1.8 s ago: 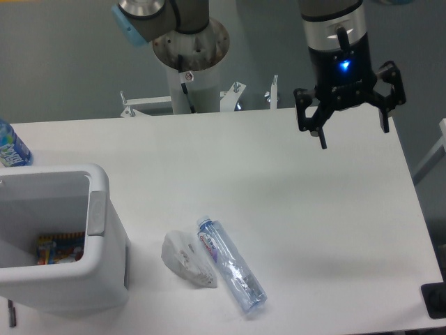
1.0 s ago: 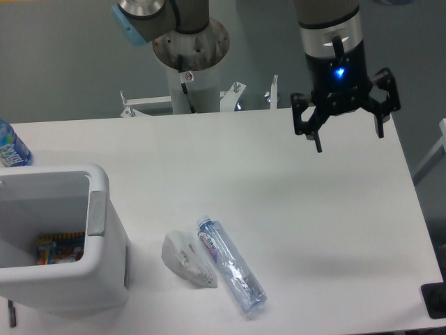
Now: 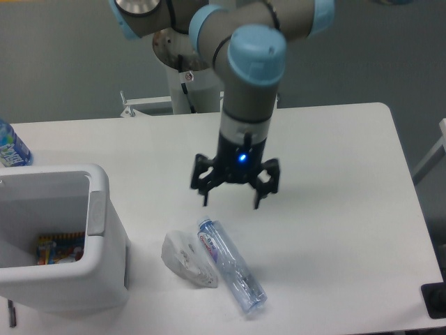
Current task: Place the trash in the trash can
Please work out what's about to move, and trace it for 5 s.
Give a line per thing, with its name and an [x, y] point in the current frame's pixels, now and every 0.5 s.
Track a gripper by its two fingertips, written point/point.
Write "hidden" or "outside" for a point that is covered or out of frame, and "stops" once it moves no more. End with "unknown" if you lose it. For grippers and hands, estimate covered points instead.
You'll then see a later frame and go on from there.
white plastic wrapper: [187, 260] [187, 260] [187, 260] [186, 266] [185, 272] [182, 278] [184, 289] [165, 286] [106, 259] [46, 231] [66, 236]
gripper: [253, 204]/[207, 201] [215, 246]/[172, 243] [207, 256]/[166, 255] [204, 258]/[164, 258] [193, 260]/[177, 260] [185, 260]/[181, 260] [191, 269]/[187, 269] [213, 286]/[208, 286] [160, 241]/[154, 240] [67, 204]/[59, 202] [90, 209]/[34, 195]

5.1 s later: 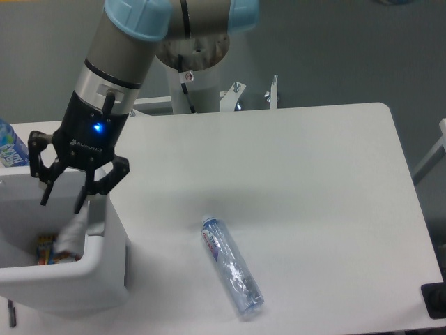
white plastic wrapper: [70, 237] [54, 240] stops
gripper: [94, 209]/[35, 195] [111, 212]/[50, 201] [254, 228]/[202, 239] [304, 249]/[258, 262] [295, 267]/[254, 279] [271, 267]/[232, 278] [250, 249]/[212, 256] [248, 243]/[211, 249] [246, 245]/[209, 250] [247, 245]/[211, 250] [243, 246]/[216, 250]

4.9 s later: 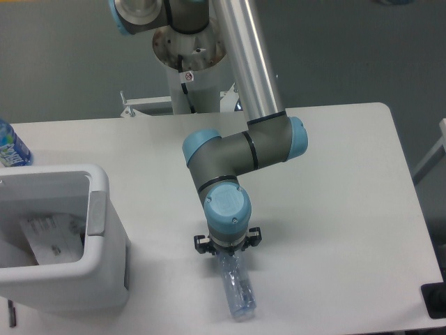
white plastic wrapper: [54, 240] [54, 240] [54, 240] [54, 240] [54, 240] [54, 240] [54, 240] [54, 240] [54, 240] [47, 241] [44, 241]
clear plastic bottle: [233, 269] [232, 270] [233, 272] [240, 280] [251, 298] [254, 305] [149, 276] [81, 256] [33, 241] [37, 251] [38, 256]
gripper: [243, 246]/[215, 250] [242, 247]/[217, 250] [241, 247]/[219, 250] [252, 255]/[229, 259] [259, 277]/[233, 280] [268, 300]/[234, 305] [177, 263]/[134, 263] [61, 240]/[19, 233] [58, 230]/outside [65, 225]/[1, 212] [215, 216]/[152, 221]

